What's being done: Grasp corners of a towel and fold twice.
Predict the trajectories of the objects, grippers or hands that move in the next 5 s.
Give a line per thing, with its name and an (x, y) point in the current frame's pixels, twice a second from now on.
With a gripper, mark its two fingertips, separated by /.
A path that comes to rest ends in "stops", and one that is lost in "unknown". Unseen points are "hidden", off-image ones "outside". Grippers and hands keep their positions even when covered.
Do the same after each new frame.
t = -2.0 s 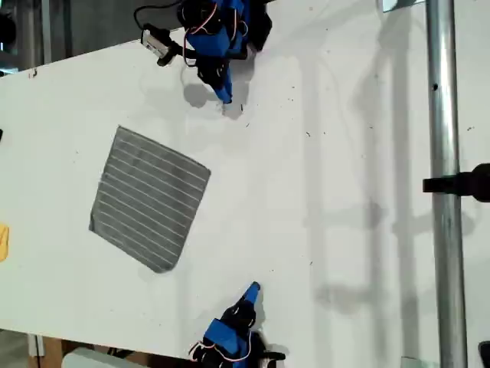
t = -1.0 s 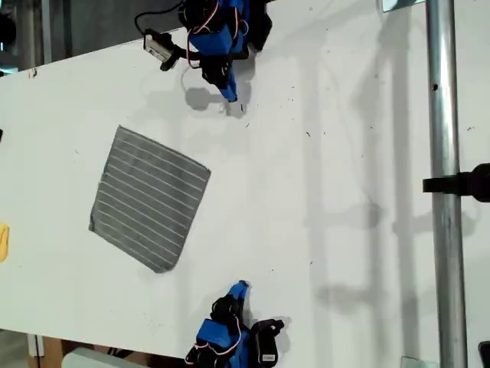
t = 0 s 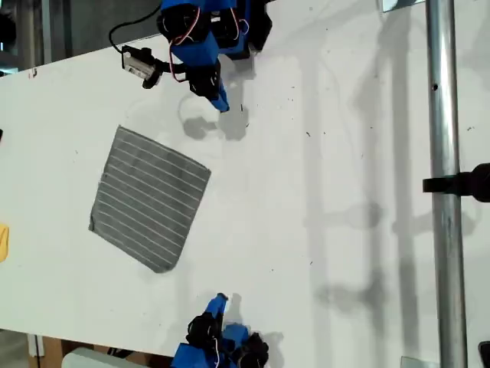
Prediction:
robot's left gripper: (223, 296)/(223, 296) (183, 297)/(183, 297) (160, 292)/(160, 291) (156, 290)/(156, 290) (156, 290)/(156, 290) (156, 290)/(156, 290) (155, 285)/(155, 285) (161, 282)/(161, 260) (157, 271)/(158, 249) (161, 264)/(163, 243) (167, 265)/(167, 258)
robot's right gripper: (221, 106)/(221, 106) (199, 139)/(199, 139) (182, 150)/(182, 154) (179, 155)/(185, 176) (183, 159)/(191, 179) (188, 161)/(195, 179) (189, 159)/(190, 160) stops

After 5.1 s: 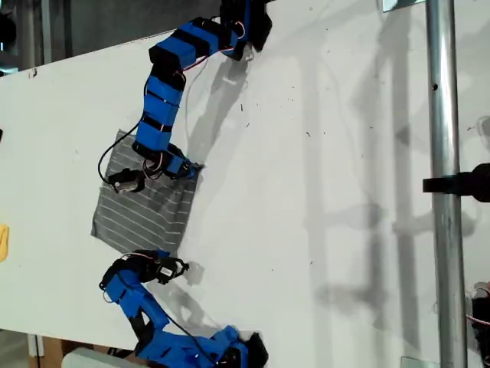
grey striped towel: (145, 199) (164, 198) (198, 205) (218, 206) (204, 206) (189, 206) (184, 207) (188, 206) (183, 206) (185, 207) (188, 207)
robot's left gripper: (168, 264)/(168, 262) (184, 257)/(184, 256) (228, 267)/(229, 266) (254, 268)/(254, 267) (204, 264)/(204, 263) (162, 260)/(162, 259) (176, 264)/(176, 263) (179, 262)/(179, 261) (149, 265)/(149, 264) (176, 265)/(176, 265) (190, 262)/(190, 261)
robot's right gripper: (192, 160)/(192, 160) (200, 153)/(200, 154) (229, 142)/(229, 142) (248, 141)/(248, 141) (201, 145)/(201, 146) (152, 147)/(153, 147) (169, 141)/(169, 142) (176, 140)/(176, 140) (146, 138)/(146, 138) (165, 138)/(165, 138) (190, 140)/(190, 140)

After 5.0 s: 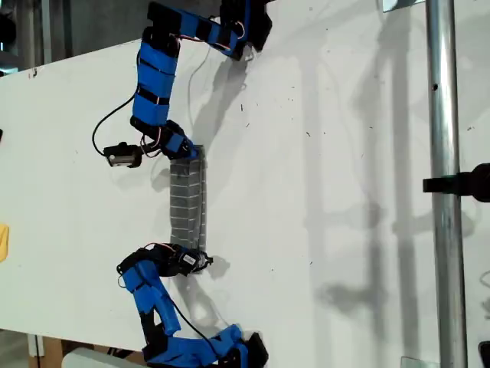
grey striped towel: (188, 207) (191, 206) (192, 205) (192, 205) (192, 205) (192, 205) (192, 200) (200, 172) (212, 154) (212, 163) (211, 163)
robot's left gripper: (190, 262)/(190, 261) (186, 273)/(187, 257) (201, 296)/(198, 280) (237, 283)/(237, 281) (239, 281)/(239, 281) (239, 283)/(239, 283) (238, 283)/(238, 283) (236, 283)/(236, 282) stops
robot's right gripper: (190, 140)/(190, 140) (187, 125)/(190, 143) (188, 87)/(184, 111) (223, 82)/(214, 108) (199, 104)/(191, 131) (198, 136)/(195, 162) (190, 149)/(189, 159) (201, 109)/(201, 110) (194, 127)/(194, 128) (203, 162)/(204, 175) (143, 158)/(141, 177)

